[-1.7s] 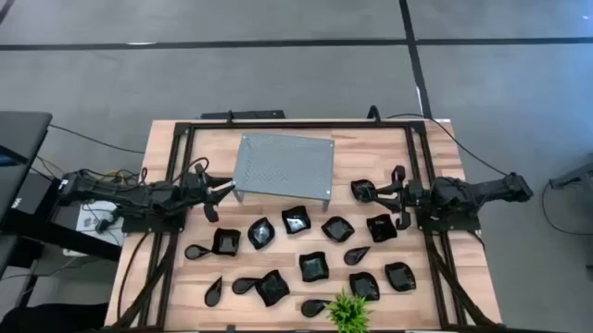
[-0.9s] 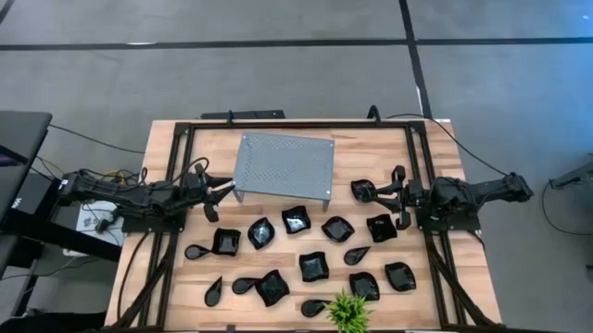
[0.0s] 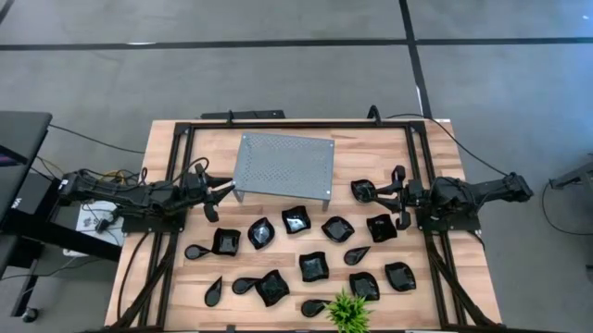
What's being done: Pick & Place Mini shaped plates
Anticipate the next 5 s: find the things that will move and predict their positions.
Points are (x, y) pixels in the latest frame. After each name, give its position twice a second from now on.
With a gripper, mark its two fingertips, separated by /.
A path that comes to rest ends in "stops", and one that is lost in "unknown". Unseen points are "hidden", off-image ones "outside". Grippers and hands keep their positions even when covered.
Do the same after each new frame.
robot's left gripper: (233, 180)/(235, 186) (233, 180)/(235, 186) (233, 180)/(235, 186) (233, 180)/(235, 186) (233, 180)/(235, 186) (233, 180)/(235, 186) (230, 175)/(232, 181) (231, 176)/(232, 184) (239, 166)/(243, 180) stops
robot's right gripper: (371, 197)/(371, 191) (371, 197)/(371, 191) (371, 197)/(371, 191) (371, 197)/(371, 191) (371, 197)/(371, 191) (371, 195)/(371, 190) (380, 184)/(380, 178) (367, 183)/(368, 174) (348, 198)/(353, 186) (354, 206)/(360, 197) (362, 200)/(365, 195)

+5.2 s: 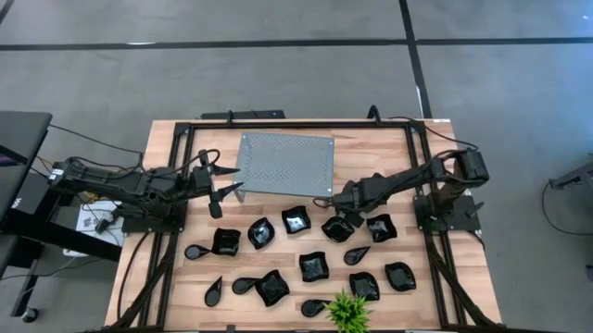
black leaf-shaped mini plate: (364, 191) (350, 179) (334, 171) (317, 162) stops
black square mini plate: (226, 241) (226, 241) (226, 241) (226, 241) (226, 241) (226, 241) (226, 241) (226, 241) (241, 221) (259, 196) (273, 174)
robot's left gripper: (241, 171)/(244, 182) (241, 170)/(243, 182) (241, 170)/(243, 182) (241, 170)/(244, 182) (242, 176)/(244, 188) (258, 208)/(257, 216) (243, 239)/(239, 249) (226, 250)/(223, 260) (228, 250)/(228, 250) (250, 227)/(250, 227) (279, 177)/(279, 177)
robot's right gripper: (364, 201)/(365, 200) (342, 181)/(342, 181) (321, 175)/(321, 174) (320, 172)/(321, 169) (312, 179)/(312, 170) (334, 201)/(336, 194) (327, 212)/(327, 205) (326, 209)/(326, 202) (325, 203)/(325, 196) stops

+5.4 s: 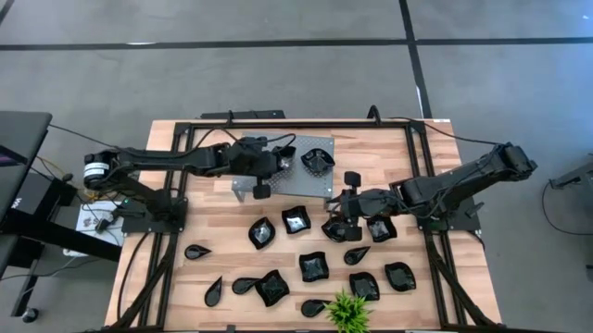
black teardrop mini plate: (196, 252) (196, 252) (196, 252) hidden hidden hidden (247, 210) (244, 169) (245, 159) stops
robot's left gripper: (281, 169)/(281, 170) (281, 167)/(282, 173) (273, 185)/(273, 195) (220, 245)/(221, 253) (190, 257)/(193, 264) (201, 261)/(201, 261) (246, 234)/(246, 234) (244, 171)/(244, 172) (246, 167)/(246, 168) (252, 171)/(254, 176) (248, 251)/(248, 256)

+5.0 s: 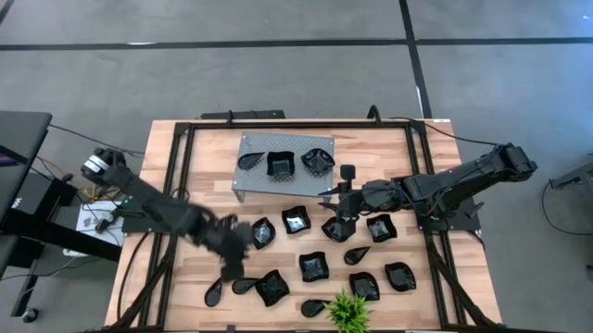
black teardrop mini plate: (214, 293) hidden hidden hidden hidden hidden hidden hidden (222, 196) hidden hidden
robot's left gripper: (248, 251)/(248, 256) (229, 277)/(233, 285) (215, 290)/(222, 296) (215, 297)/(221, 302) (210, 300)/(216, 305) (207, 299)/(214, 304) (209, 296)/(211, 297) (232, 265)/(232, 265) (233, 185)/(233, 185) (246, 157)/(246, 157) (249, 157)/(250, 157)
robot's right gripper: (318, 202)/(318, 195) (311, 190)/(311, 182) (304, 163)/(306, 155) (304, 156)/(305, 149) (303, 162)/(305, 154) (303, 162)/(305, 154) (303, 162)/(305, 154) (303, 163)/(304, 156) (303, 167)/(304, 160) (304, 172)/(305, 165) (305, 174)/(306, 167)

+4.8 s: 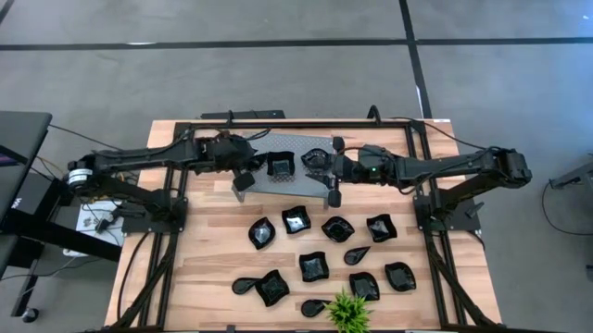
black teardrop mini plate: hidden hidden (263, 154) (262, 154) (257, 154) (252, 155) (246, 156) (246, 155) hidden hidden hidden
robot's left gripper: (248, 159)/(248, 159) (256, 163)/(256, 163) (262, 155)/(262, 155) (267, 159)/(267, 160) (261, 163)/(262, 164) (253, 164)/(253, 165) (251, 162)/(251, 163) (248, 158)/(251, 160) (249, 157)/(250, 157) stops

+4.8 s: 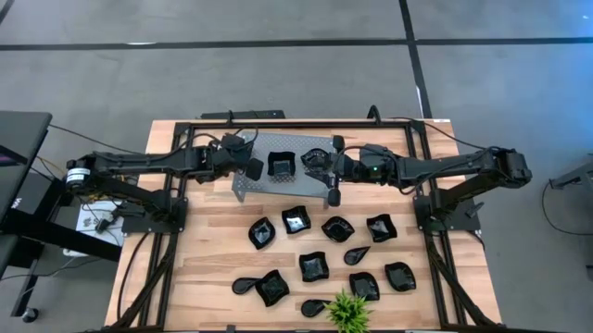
black teardrop mini plate: hidden hidden hidden (242, 155) (245, 155) (250, 157) stops
black teardrop mini plate: hidden hidden hidden (242, 154) (245, 154) (250, 156) stops
black teardrop mini plate: (245, 285) (245, 285) (245, 285) (245, 285) (245, 285) (245, 285) (245, 285) (245, 285) (244, 280) (244, 273) (243, 265)
robot's left gripper: (249, 153)/(249, 153) (248, 154)/(250, 155) (248, 153)/(250, 154) (230, 150)/(230, 150) (232, 153)/(232, 153) (242, 156)/(242, 156) (252, 181)/(252, 181) (246, 251)/(246, 255) (242, 271)/(242, 277) (243, 272)/(244, 278) (246, 268)/(246, 268)

